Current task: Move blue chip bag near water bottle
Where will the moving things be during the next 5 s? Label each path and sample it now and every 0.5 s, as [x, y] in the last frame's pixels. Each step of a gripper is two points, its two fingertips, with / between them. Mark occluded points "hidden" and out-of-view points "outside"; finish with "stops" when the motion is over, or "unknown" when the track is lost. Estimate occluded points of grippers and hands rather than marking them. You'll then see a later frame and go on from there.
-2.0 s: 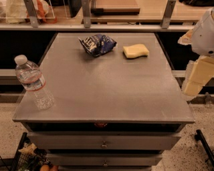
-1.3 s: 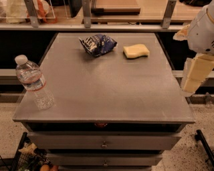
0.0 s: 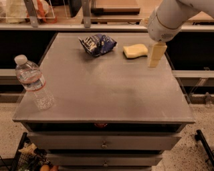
blue chip bag: [98, 45] [98, 45] [98, 45] [98, 45] [98, 45] [98, 45] [98, 45] [98, 45] [98, 45] [98, 44] [102, 38]
robot gripper: [151, 68]/[141, 23] [150, 68]/[142, 23] [137, 64]/[134, 20] [124, 60]/[123, 18] [112, 58]/[112, 18] [105, 57]/[104, 18] [99, 57]/[98, 20] [93, 57]/[92, 28] [90, 53]/[88, 38] [91, 48]/[89, 38] [95, 41]/[93, 32]

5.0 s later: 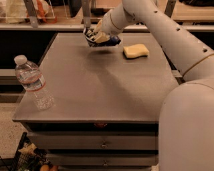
blue chip bag: [102, 38] [102, 31] [95, 30] [94, 31] [87, 38] [80, 48] [72, 62] [67, 67] [64, 70] [62, 71] [61, 72]
robot gripper: [95, 41]/[93, 32] [95, 35]/[93, 25] [90, 33]/[85, 23] [90, 35]/[85, 24] [85, 41]/[79, 31] [80, 52]/[72, 41] [74, 66]/[65, 56] [71, 70]/[61, 61] [67, 73]/[57, 64] [65, 74]/[55, 65] [64, 75]/[54, 66]

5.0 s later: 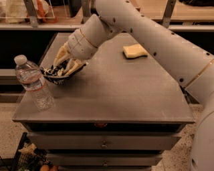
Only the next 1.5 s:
blue chip bag: [61, 72] [64, 77] [66, 81] [66, 81]
clear water bottle: [35, 83] [34, 84] [30, 87] hidden
robot gripper: [64, 75]/[54, 66] [71, 81]/[48, 58] [82, 88]/[44, 45] [84, 87]/[48, 46]

